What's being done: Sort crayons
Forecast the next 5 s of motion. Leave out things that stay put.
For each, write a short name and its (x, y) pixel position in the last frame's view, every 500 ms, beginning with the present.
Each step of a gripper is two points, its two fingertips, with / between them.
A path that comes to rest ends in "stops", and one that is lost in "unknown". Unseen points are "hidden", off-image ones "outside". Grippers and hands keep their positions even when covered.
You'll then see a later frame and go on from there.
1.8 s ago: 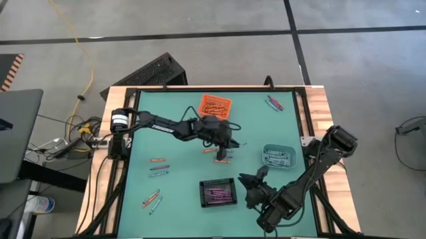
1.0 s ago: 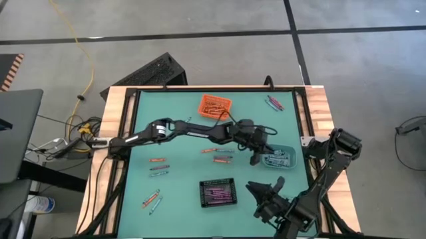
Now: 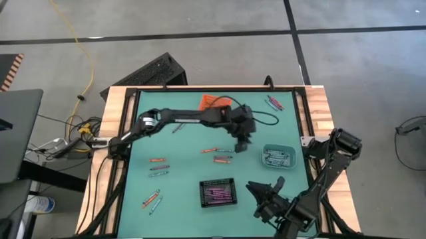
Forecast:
orange crayon: (210, 150) (210, 150) (210, 150) (210, 150) (210, 150) (210, 150) (210, 150) (209, 150) (210, 138) (212, 120) (214, 106)
robot's left gripper: (252, 137)/(252, 142) (199, 121)/(200, 127) (181, 136)/(182, 141) (178, 145)/(178, 151) (178, 144)/(178, 151) stops
robot's right gripper: (247, 184)/(249, 182) (237, 178)/(238, 175) (225, 172)/(226, 168) (227, 166)/(227, 163) (222, 157)/(223, 154) (205, 152)/(205, 148) (207, 153)/(207, 146) (209, 152)/(209, 150) (207, 143)/(207, 142) (208, 111)/(208, 111) (211, 103)/(212, 102)

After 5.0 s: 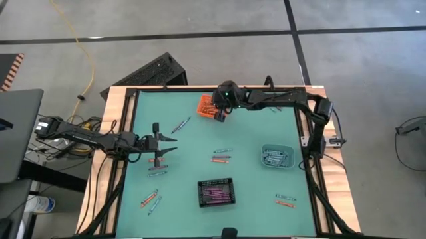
teal crayon: (269, 106) (269, 106) (269, 106) hidden hidden hidden hidden (262, 109) (251, 112) (244, 114) (241, 114)
purple crayon: (274, 104) hidden hidden hidden hidden (274, 104) (273, 104) (273, 106) (271, 108) (270, 108) (261, 116)
robot's right gripper: (211, 103)/(212, 102) (210, 108)/(211, 105) (229, 117)/(231, 115) (264, 104)/(266, 102) (270, 106)/(272, 105) (272, 105)/(274, 103) (271, 106)/(273, 105) (266, 108)/(268, 107) (271, 107)/(272, 105) (268, 113)/(269, 111) (261, 109)/(261, 109)

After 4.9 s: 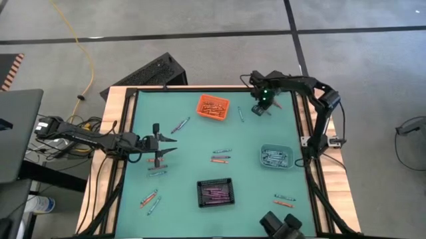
purple crayon: (265, 110) (243, 140) (221, 171) (216, 183) (213, 191) (213, 192) (213, 189) stops
robot's left gripper: (177, 142)/(177, 148) (177, 141)/(177, 147) (177, 141)/(177, 147) (177, 142)/(177, 148) (170, 139)/(169, 145) (168, 140)/(168, 146) (168, 147)/(167, 152) (165, 166)/(164, 172) (154, 189)/(154, 195) (155, 201)/(154, 208) (157, 199)/(157, 206)
robot's right gripper: (264, 110)/(264, 110) (247, 114)/(247, 113) (220, 171)/(220, 171) (220, 195)/(219, 195) (221, 192)/(221, 191) (219, 192)/(219, 192) (220, 193)/(218, 187) (225, 191)/(224, 184) (227, 199)/(226, 192) stops

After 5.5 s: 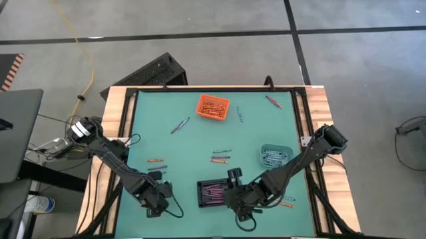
teal crayon: hidden hidden hidden hidden (186, 194) (187, 189) (189, 185) (190, 180) (191, 176) (192, 176) (235, 159)
robot's left gripper: (161, 196)/(161, 199) (162, 196)/(162, 198) (165, 197)/(165, 197) (177, 194)/(177, 195) (187, 193)/(187, 193) (188, 184)/(188, 185) (189, 184)/(189, 184) (191, 177)/(191, 178) (192, 175)/(192, 176) (193, 176)/(192, 180) (185, 168)/(185, 176)
robot's right gripper: (227, 199)/(226, 192) (227, 199)/(226, 193) (227, 199)/(226, 193) (224, 201)/(223, 194) (203, 190)/(202, 183) (198, 188)/(197, 182) (196, 184)/(195, 177) (192, 185)/(190, 174) (190, 180)/(189, 173) (192, 175)/(192, 174) (240, 155)/(240, 155)

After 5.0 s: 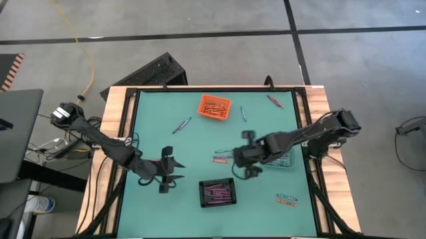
teal crayon: (235, 159) hidden hidden hidden hidden hidden hidden hidden hidden (276, 158) (276, 158)
robot's left gripper: (185, 168)/(185, 176) (187, 167)/(187, 175) (188, 168)/(187, 176) (188, 168)/(187, 176) (170, 162)/(170, 169) (160, 153)/(161, 158) (159, 154)/(160, 160) (159, 156)/(159, 161) (163, 156)/(164, 157) (189, 136)/(189, 137) (207, 107)/(207, 108)
robot's right gripper: (240, 155)/(240, 155) (273, 153)/(273, 153) (281, 157)/(282, 155) (280, 160)/(280, 157) (261, 170)/(262, 167) (257, 176)/(257, 173) (257, 177)/(258, 173) (257, 177)/(257, 174) (250, 174)/(250, 171) (240, 180)/(240, 176) (234, 174)/(234, 170)

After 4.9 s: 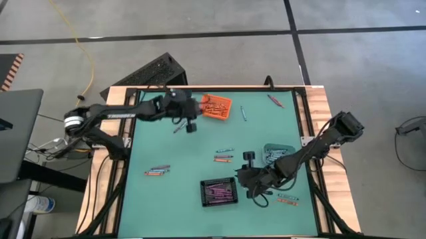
robot's left gripper: (204, 111)/(204, 112) (217, 102)/(217, 103) (219, 97)/(219, 102) (193, 104)/(194, 108) (177, 130)/(178, 133) (176, 134)/(176, 136) (170, 128)/(171, 130) (167, 128)/(167, 131) (170, 137)/(171, 139) stops
robot's right gripper: (235, 175)/(235, 171) (233, 170)/(233, 166) (234, 170)/(233, 166) (235, 174)/(235, 170) (230, 166)/(229, 163) (227, 147)/(227, 144) (228, 148)/(227, 145) (227, 152)/(226, 149) (227, 151)/(226, 148) (229, 152)/(228, 149) (229, 149)/(229, 148)

